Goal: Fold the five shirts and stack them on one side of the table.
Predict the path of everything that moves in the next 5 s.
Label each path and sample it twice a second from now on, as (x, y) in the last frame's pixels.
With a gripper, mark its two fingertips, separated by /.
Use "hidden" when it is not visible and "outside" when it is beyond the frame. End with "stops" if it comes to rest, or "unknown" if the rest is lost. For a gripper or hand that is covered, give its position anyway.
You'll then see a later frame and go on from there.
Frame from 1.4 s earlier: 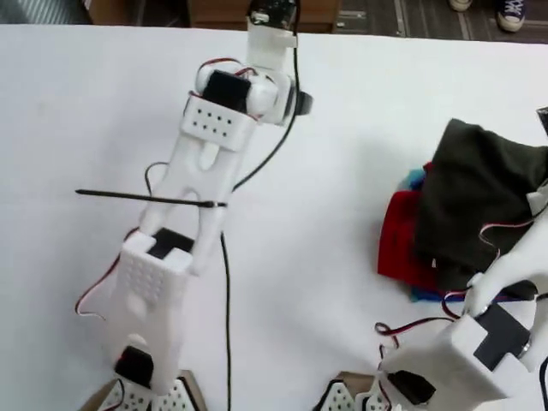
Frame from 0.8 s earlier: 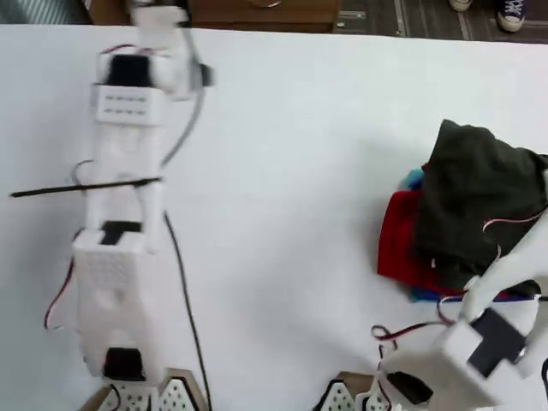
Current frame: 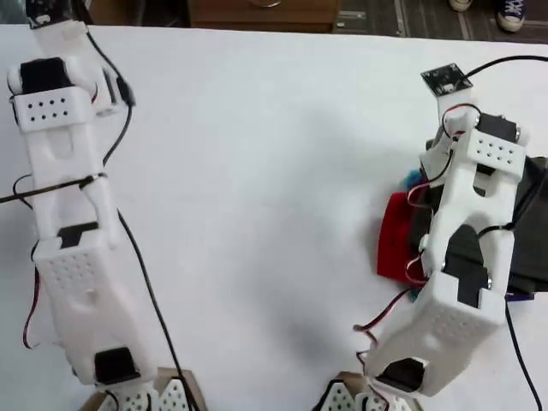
left gripper: (104, 99)/(96, 103) (29, 92)/(21, 97) (37, 218)/(27, 223) (101, 258)/(92, 259) (165, 297)/(158, 295) (152, 296)/(145, 296) stops
right gripper: (429, 146)/(461, 162) (432, 142)/(475, 151) (424, 248)/(474, 253) (393, 257)/(441, 260) (361, 266)/(409, 266) (340, 286)/(385, 280) (378, 282)/(408, 292) stops

